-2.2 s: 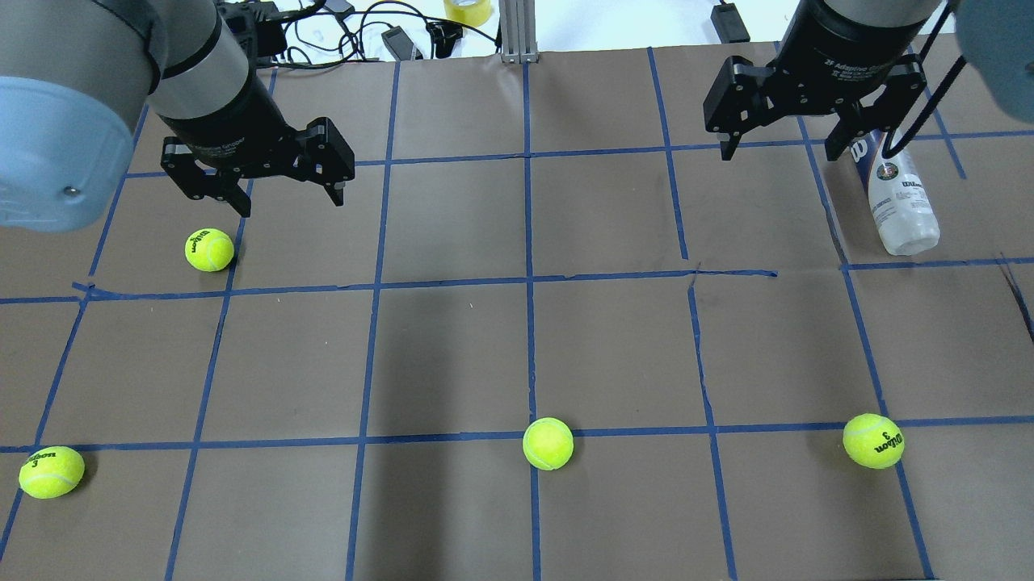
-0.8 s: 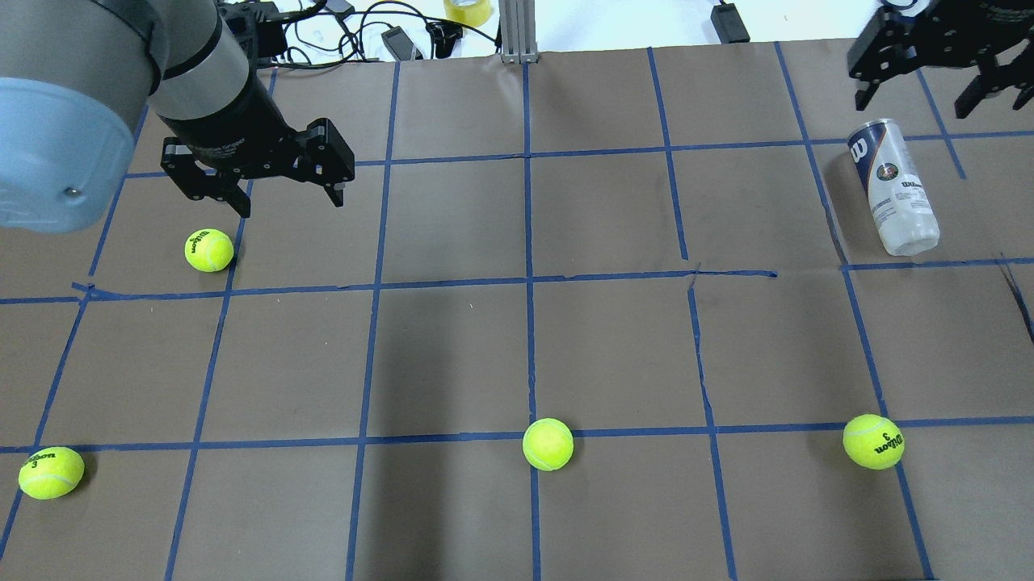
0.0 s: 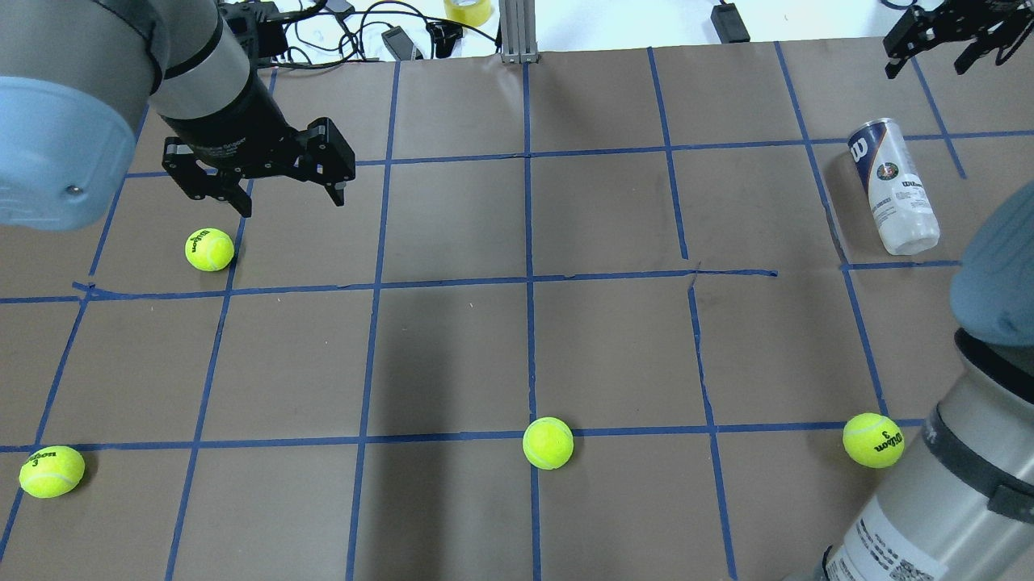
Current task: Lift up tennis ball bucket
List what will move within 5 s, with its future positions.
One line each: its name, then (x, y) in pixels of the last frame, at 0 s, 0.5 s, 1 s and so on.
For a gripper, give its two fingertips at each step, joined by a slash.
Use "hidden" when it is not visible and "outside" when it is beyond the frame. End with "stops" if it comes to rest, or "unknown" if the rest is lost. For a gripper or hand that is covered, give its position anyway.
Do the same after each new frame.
white and blue tennis ball can: (893, 187) (893, 187) (893, 187) (893, 187) (893, 187) (893, 187) (898, 183) (860, 159) (777, 163) (685, 172) (591, 199)
robot's left gripper: (252, 210)/(336, 198) (253, 211)/(337, 199) (253, 214)/(337, 202) (253, 214)/(336, 203) (253, 215)/(336, 204) (255, 219)/(338, 208) (255, 219)/(338, 208) (240, 197)/(327, 185) (236, 187)/(326, 175) (247, 206)/(333, 195) (243, 208)/(331, 196)
robot's right gripper: (885, 77)/(947, 72) (854, 114)/(905, 107) (853, 127)/(905, 121) (859, 136)/(915, 133) (850, 146)/(905, 144) (850, 147)/(902, 144) (855, 143)/(900, 140) (813, 115)/(857, 110) (701, 126)/(739, 111) (613, 154)/(639, 127) (516, 204)/(530, 168)

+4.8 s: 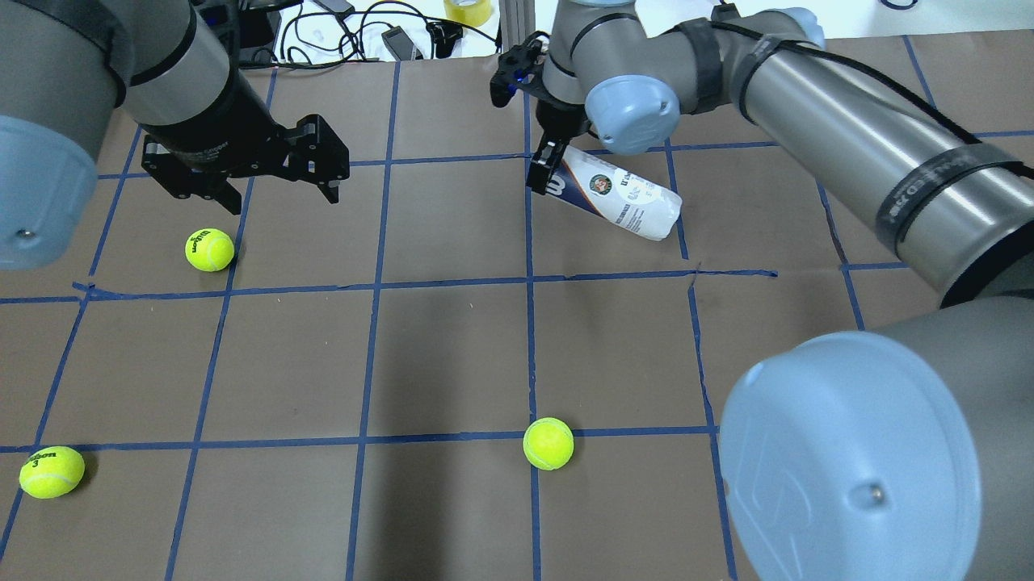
white and blue tennis ball can: (611, 192) (556, 219) (515, 246) (499, 258) stops
robot's left gripper: (244, 206)/(331, 195) (246, 211)/(333, 199) (240, 205)/(329, 194) (247, 209)/(334, 197) (256, 206)/(341, 193) (266, 177)/(348, 163) (290, 184)/(366, 170) (341, 207)/(402, 194) (385, 235)/(432, 215) (413, 252)/(451, 232) (448, 248)/(473, 229)
robot's right gripper: (542, 189)/(559, 156) (485, 237)/(491, 199) (446, 267)/(448, 228) (448, 269)/(451, 220) (492, 219)/(499, 169) (592, 163)/(614, 114) (685, 147)/(733, 108) (732, 113)/(817, 94) (735, 109)/(826, 97) (746, 96)/(837, 83) (748, 108)/(839, 95)

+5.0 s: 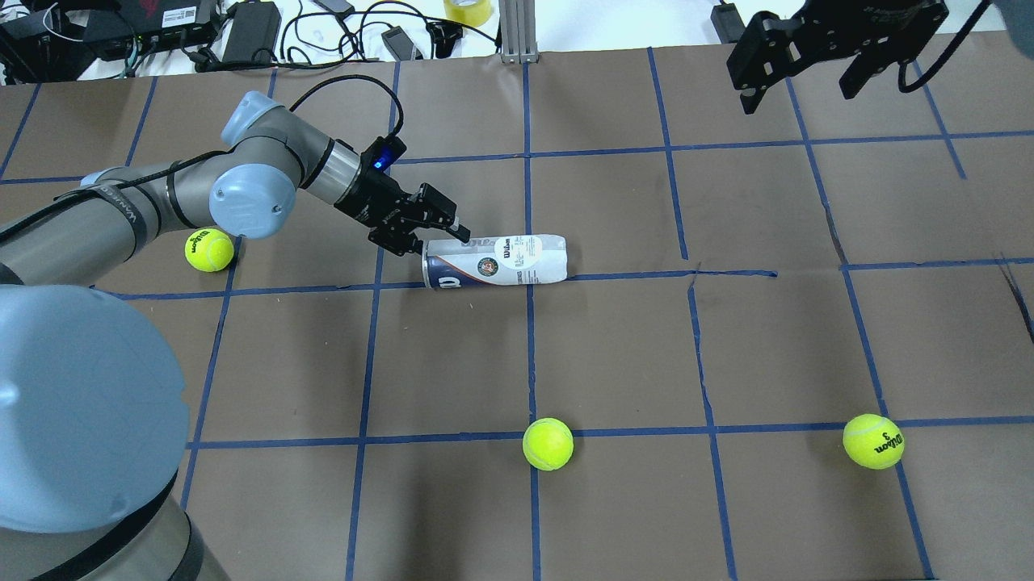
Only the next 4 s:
white and blue tennis ball can: (494, 261) (510, 245) (484, 204) (451, 175) (425, 163) (440, 172) stops
robot's left gripper: (445, 250)/(471, 230) (475, 218)/(478, 215) (469, 169)/(471, 167) (432, 132)/(435, 130) (437, 134)/(441, 133) (453, 152)/(457, 153) (439, 148)/(475, 150) (416, 110)/(486, 114) (370, 137)/(451, 140)
robot's right gripper: (749, 107)/(839, 94) (745, 124)/(835, 111) stops

